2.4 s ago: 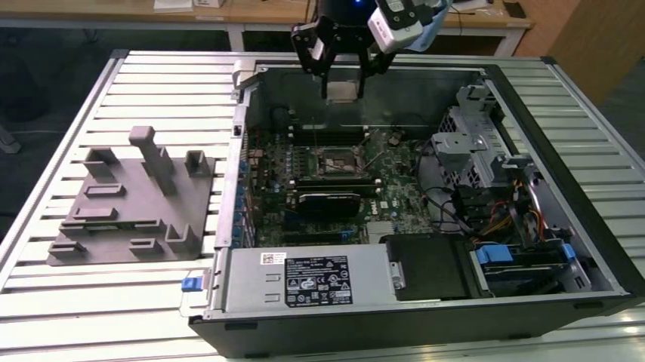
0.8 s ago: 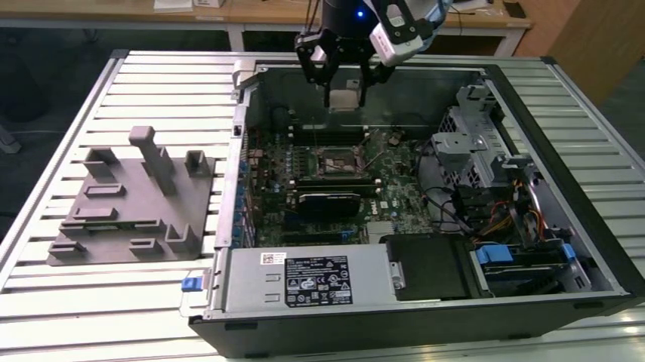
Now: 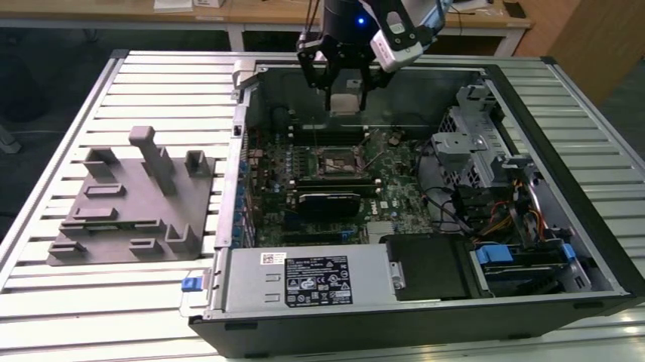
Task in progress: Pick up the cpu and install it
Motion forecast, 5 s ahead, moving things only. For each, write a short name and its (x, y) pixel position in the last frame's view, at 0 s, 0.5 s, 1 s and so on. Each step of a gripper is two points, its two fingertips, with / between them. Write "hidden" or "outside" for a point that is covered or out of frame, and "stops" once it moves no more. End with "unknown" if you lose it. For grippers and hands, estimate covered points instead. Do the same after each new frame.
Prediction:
silver square CPU: (344, 104) (344, 106) (345, 108) (345, 110) (345, 113) (345, 115) (345, 118) (345, 121) (344, 124) (344, 128) (344, 130)
gripper: (357, 118)/(329, 119) (357, 121)/(329, 121) (357, 123)/(330, 123) (357, 124)/(330, 125) (357, 126)/(330, 127) (357, 128)/(331, 129) (357, 131)/(331, 132) (357, 134)/(330, 135) (356, 137)/(330, 138) (356, 140)/(330, 141) (356, 143)/(330, 143)

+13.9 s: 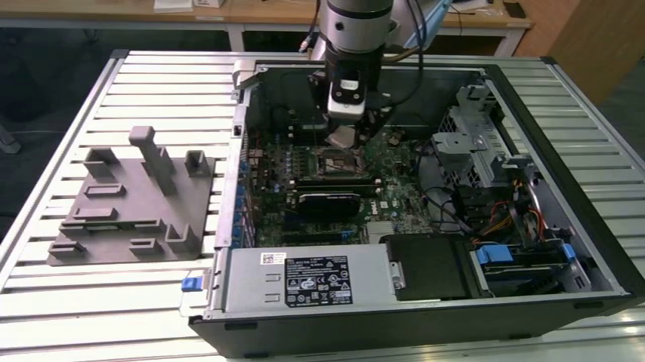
gripper: (356, 155)/(335, 142) (355, 156)/(336, 142) (355, 157)/(337, 142) (354, 158)/(337, 142) (353, 158)/(338, 142) (353, 159)/(339, 142) (351, 160)/(340, 142) (350, 161)/(341, 143) (349, 162)/(342, 143) (348, 165)/(343, 146) (347, 168)/(343, 149)

